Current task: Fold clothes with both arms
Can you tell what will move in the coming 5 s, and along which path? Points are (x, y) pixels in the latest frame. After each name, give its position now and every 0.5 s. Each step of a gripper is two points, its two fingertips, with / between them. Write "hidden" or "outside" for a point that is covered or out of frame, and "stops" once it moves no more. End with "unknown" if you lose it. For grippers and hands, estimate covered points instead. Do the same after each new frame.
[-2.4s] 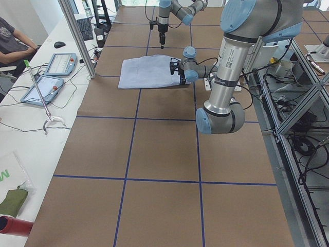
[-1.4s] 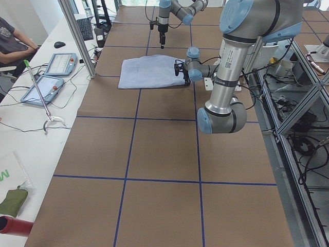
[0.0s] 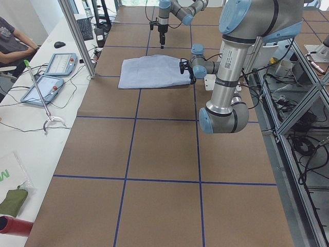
robot's right gripper: (162, 49)/(161, 43) (162, 49)/(161, 43) (162, 49)/(161, 43) (162, 49)/(161, 43) (162, 49)/(161, 43) (162, 49)/(161, 43) (163, 49)/(162, 44) (167, 54)/(167, 49) (174, 60)/(175, 55) (179, 64)/(183, 60) (181, 64)/(186, 59)

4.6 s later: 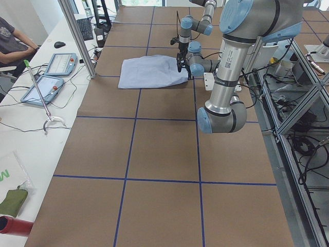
light blue shirt: (153, 72) (153, 72) (153, 72) (153, 72) (153, 72) (153, 72) (154, 72) (154, 72) (155, 72) (158, 72) (163, 73)
robot's left gripper: (189, 80)/(189, 80) (189, 80)/(189, 79) (189, 80)/(189, 80) (189, 80)/(189, 80) (190, 80)/(190, 80) (190, 80)/(190, 80) (190, 80)/(190, 80) (190, 80)/(189, 80) (190, 78)/(190, 78) (194, 74)/(194, 73) (201, 72)/(201, 72)
robot's right gripper: (179, 64)/(184, 60) (181, 64)/(187, 59) (185, 66)/(190, 60) (185, 66)/(190, 61) (186, 67)/(190, 61) (186, 67)/(190, 62) (187, 67)/(189, 63) (187, 65)/(187, 65) (186, 64)/(187, 64) (190, 61)/(190, 61) (198, 55)/(199, 55)

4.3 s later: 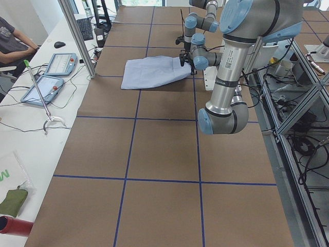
light blue shirt: (156, 72) (161, 73) (166, 73) (172, 74) (169, 75) (165, 77) (162, 78) stops
robot's left gripper: (192, 75)/(192, 75) (198, 73)/(198, 73) (207, 70)/(207, 70) (206, 67)/(206, 67) (188, 66)/(188, 66) (171, 72)/(171, 72) (162, 76)/(162, 76) (157, 80)/(157, 80) (156, 83)/(156, 79) (151, 86)/(151, 76) (141, 91)/(142, 81)
robot's right gripper: (188, 63)/(188, 62) (196, 57)/(196, 57) (201, 53)/(201, 52) (195, 50)/(195, 50) (180, 51)/(181, 50) (169, 54)/(169, 54) (160, 59)/(160, 59) (154, 63)/(155, 62) (151, 64)/(153, 62) (145, 60)/(151, 57) (140, 51)/(145, 47)

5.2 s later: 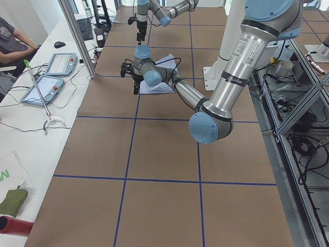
robot's left gripper: (135, 94)/(137, 83) (118, 108)/(123, 96) (110, 137)/(119, 125) (122, 168)/(130, 152) (125, 170)/(133, 154) (129, 175)/(136, 158) (134, 174)/(139, 157) (139, 182)/(145, 164) (139, 184)/(145, 167) (139, 180)/(145, 163) (139, 179)/(145, 162)
robot's right gripper: (140, 45)/(143, 41) (141, 26)/(142, 21) (150, 12)/(150, 8) (160, 8)/(158, 4) (163, 7)/(162, 3) (164, 6)/(163, 2) (163, 6)/(164, 2) (164, 7)/(164, 3) (165, 7)/(165, 3) (168, 6)/(169, 2) (170, 5)/(171, 1)

